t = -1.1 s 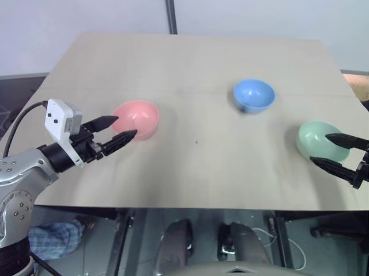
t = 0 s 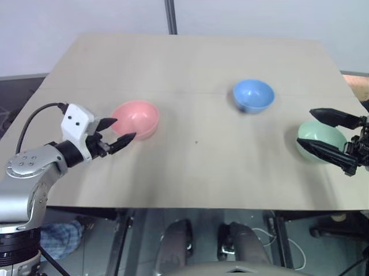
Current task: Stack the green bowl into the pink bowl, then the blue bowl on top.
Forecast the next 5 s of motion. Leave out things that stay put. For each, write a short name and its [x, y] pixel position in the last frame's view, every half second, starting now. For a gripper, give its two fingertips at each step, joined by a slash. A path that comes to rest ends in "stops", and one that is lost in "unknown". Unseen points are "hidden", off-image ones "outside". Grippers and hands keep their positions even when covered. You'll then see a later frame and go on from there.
pink bowl: [135, 120] [125, 115] [119, 109] [148, 110] [184, 125] [189, 133] [184, 130] [185, 129] [186, 129] [187, 129] [184, 129]
green bowl: [322, 142] [322, 142] [322, 142] [322, 142] [322, 142] [322, 142] [322, 142] [323, 143] [323, 144] [328, 144] [269, 120]
left gripper: [118, 119]/[136, 133] [118, 123]/[131, 132] [123, 124]/[131, 128] [148, 128]/[151, 131] [172, 135]/[171, 138] [181, 120]/[177, 132] [176, 85]/[179, 116] [158, 100]/[158, 130] [139, 116]/[137, 144] [134, 124]/[131, 152] [134, 126]/[131, 154]
right gripper: [310, 111]/[296, 139] [310, 113]/[297, 140] [312, 119]/[298, 145] [313, 120]/[299, 145] [313, 119]/[299, 145] [313, 120]/[298, 145] [312, 120]/[298, 145] [318, 131]/[304, 155] [324, 142]/[310, 164] [324, 150]/[314, 163] [261, 135]/[256, 141]

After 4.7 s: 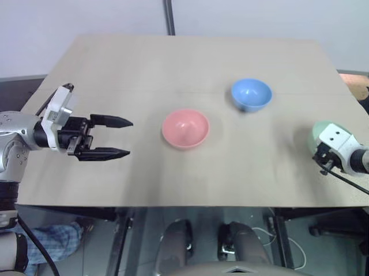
pink bowl: [187, 129] [182, 130] [182, 130] [182, 130] [182, 130] [182, 130] [180, 130] [178, 131] stops
green bowl: [332, 142] [227, 105] [191, 115] [186, 121] [182, 125] [182, 125] [180, 126] [178, 126] [178, 126] [177, 127] [178, 123]
blue bowl: [251, 95] [248, 93] [246, 93] [246, 93] [246, 93] [246, 93] [245, 93] [234, 81] [196, 89] [180, 115] [179, 117]
left gripper: [133, 124]/[130, 152] [135, 128]/[131, 155] [135, 128]/[131, 155] [136, 129]/[132, 156] [136, 126]/[134, 153] [128, 108]/[133, 133] [121, 98]/[131, 121] [123, 100]/[133, 123] [124, 102]/[133, 125] [122, 109]/[129, 133] [123, 112]/[128, 135]
right gripper: [318, 151]/[314, 156] [223, 125]/[217, 131] [188, 131]/[184, 136] [215, 119]/[205, 132] [240, 106]/[227, 126] [243, 95]/[229, 116] [237, 95]/[225, 109] [224, 91]/[219, 97] [188, 105]/[184, 111] [179, 130]/[172, 141] [194, 107]/[184, 125]

